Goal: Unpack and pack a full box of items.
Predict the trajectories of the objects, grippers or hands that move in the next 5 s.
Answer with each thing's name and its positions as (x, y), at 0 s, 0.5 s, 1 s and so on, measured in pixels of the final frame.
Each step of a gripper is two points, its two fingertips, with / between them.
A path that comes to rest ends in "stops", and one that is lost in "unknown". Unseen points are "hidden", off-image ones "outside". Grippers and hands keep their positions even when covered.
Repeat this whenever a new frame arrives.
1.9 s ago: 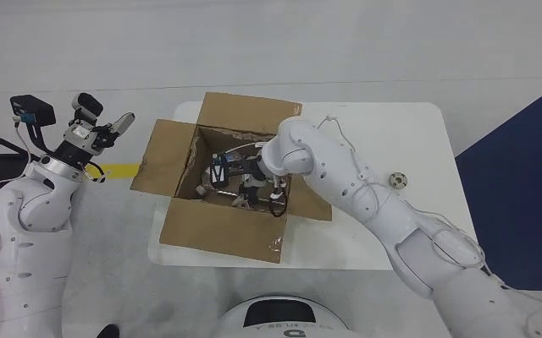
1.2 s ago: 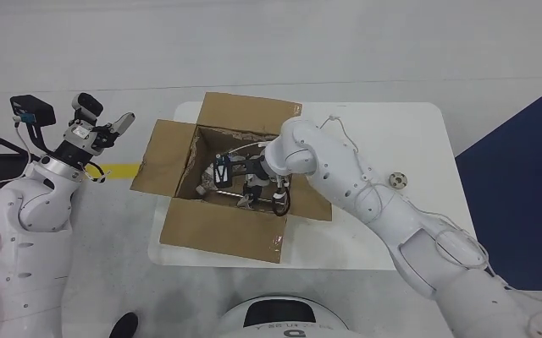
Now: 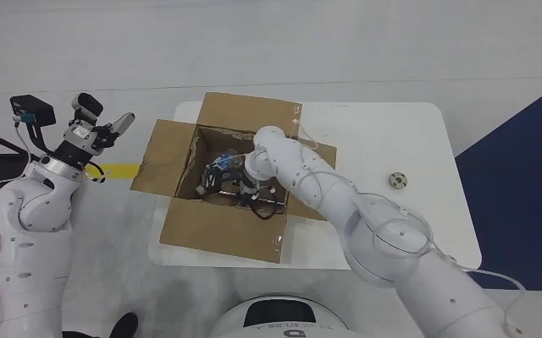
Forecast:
clear plastic water bottle: (217, 172) (217, 172) (217, 172) (217, 172) (217, 172) (217, 172) (218, 175) (218, 168) (217, 163) stops
small shiny metal part: hidden hidden (242, 204) (238, 202) (233, 201) (230, 200) hidden (227, 200) (224, 198) stops
robot's left gripper: (89, 96)/(133, 116) (89, 96)/(133, 116) (89, 96)/(133, 116) (89, 96)/(133, 116) (91, 100)/(127, 114) (115, 110)/(147, 121) stops
robot's right gripper: (239, 214)/(240, 185) (244, 204)/(245, 194) (242, 184)/(242, 184) (234, 193)/(238, 177) (228, 202)/(237, 163) (225, 211)/(230, 170) (241, 227)/(244, 187) (246, 208)/(252, 191) (240, 196)/(244, 186) (241, 188)/(242, 186) (245, 189)/(245, 189)

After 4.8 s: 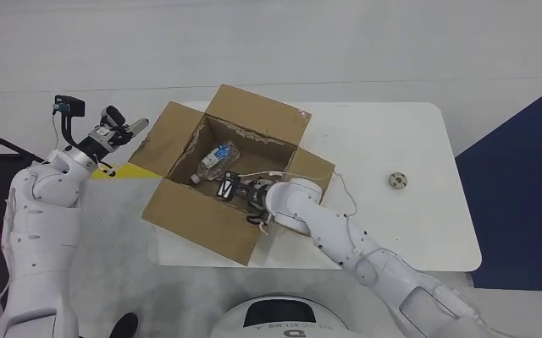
metal rod with black band: (246, 192) (246, 190) (246, 189) (246, 187) (241, 184) (243, 179) (273, 172) (331, 159) (353, 172) (371, 181) (374, 185)
robot's right gripper: (245, 190)/(245, 190) (241, 194)/(247, 179) (240, 195)/(248, 178) (243, 193)/(247, 184) (237, 187)/(237, 186) (240, 173)/(241, 172) (243, 167)/(244, 166) (328, 164)/(329, 164) (349, 173)/(350, 173) (366, 179)/(367, 179) (372, 183)/(373, 183)

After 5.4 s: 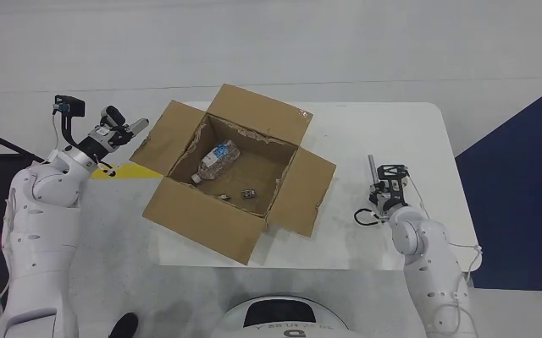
open cardboard box: (233, 172) (233, 172) (233, 172) (233, 172) (233, 172) (235, 173) (236, 173) (245, 173) stops
small metal block fitting: (248, 194) (248, 194) (248, 194) (248, 194) (248, 194) (249, 194) (250, 194) (257, 194) stops
small shiny metal part: (224, 197) (224, 197) (224, 197) (224, 197) (224, 197) (224, 197) (225, 198) (235, 200) stops
robot's left gripper: (116, 110)/(148, 121) (116, 110)/(148, 121) (116, 110)/(148, 121) (116, 110)/(148, 121) (109, 119)/(147, 126) (133, 138)/(167, 152) (155, 156)/(179, 181) (164, 165)/(185, 194) (139, 146)/(163, 171) stops
robot's right gripper: (370, 185)/(375, 185) (370, 189)/(382, 189) (381, 189)/(394, 189) (355, 193)/(374, 187) (320, 205)/(359, 175) (292, 209)/(328, 175) (303, 198)/(341, 169) (305, 199)/(342, 169) (307, 204)/(341, 171) (269, 190)/(301, 145) (252, 189)/(282, 146)

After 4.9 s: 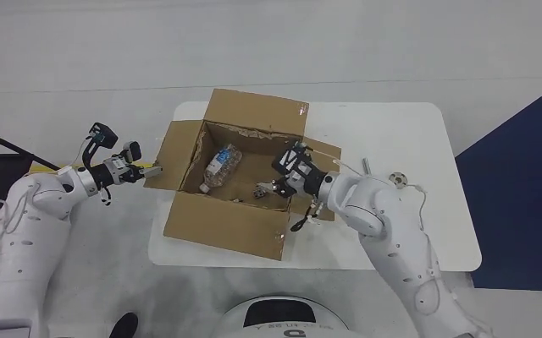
small metal block fitting: (260, 193) (260, 193) (260, 193) hidden hidden (258, 144) (304, 153) (368, 178) (396, 194) (396, 194) hidden
robot's right gripper: (256, 191)/(285, 146) (241, 193)/(265, 158) (249, 196)/(261, 178) (261, 197)/(268, 187) (259, 183)/(259, 183) (261, 146)/(261, 146) (305, 155)/(306, 155) (389, 178)/(389, 178) (394, 196)/(394, 196) (392, 200)/(401, 199) (394, 188)/(419, 188)

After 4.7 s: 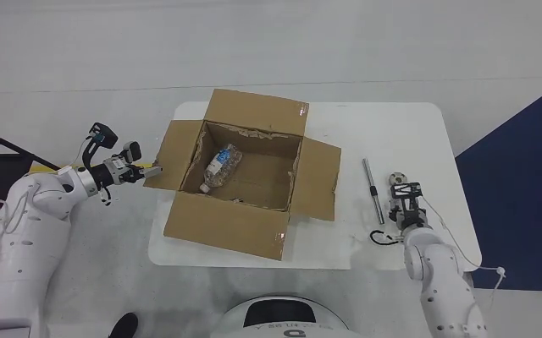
robot's right gripper: (387, 201)/(410, 198) (380, 179)/(406, 175) (348, 191)/(391, 172) (276, 188)/(308, 144) (262, 188)/(291, 145) (244, 188)/(267, 144) (234, 203)/(246, 161) (239, 212)/(242, 179) (243, 202)/(250, 179) (243, 179)/(247, 169) (231, 186)/(245, 149)

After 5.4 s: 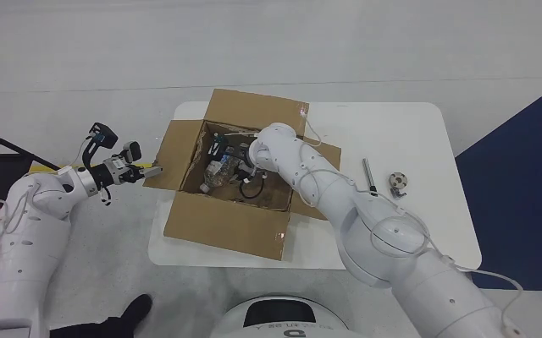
robot's right gripper: (231, 187)/(245, 149) (231, 187)/(245, 149) (231, 187)/(245, 149) (237, 199)/(244, 159) (245, 208)/(243, 185) (243, 215)/(240, 178) (243, 217)/(240, 176) (244, 218)/(237, 177) (241, 219)/(234, 178) (235, 212)/(232, 195) (236, 197)/(236, 196)

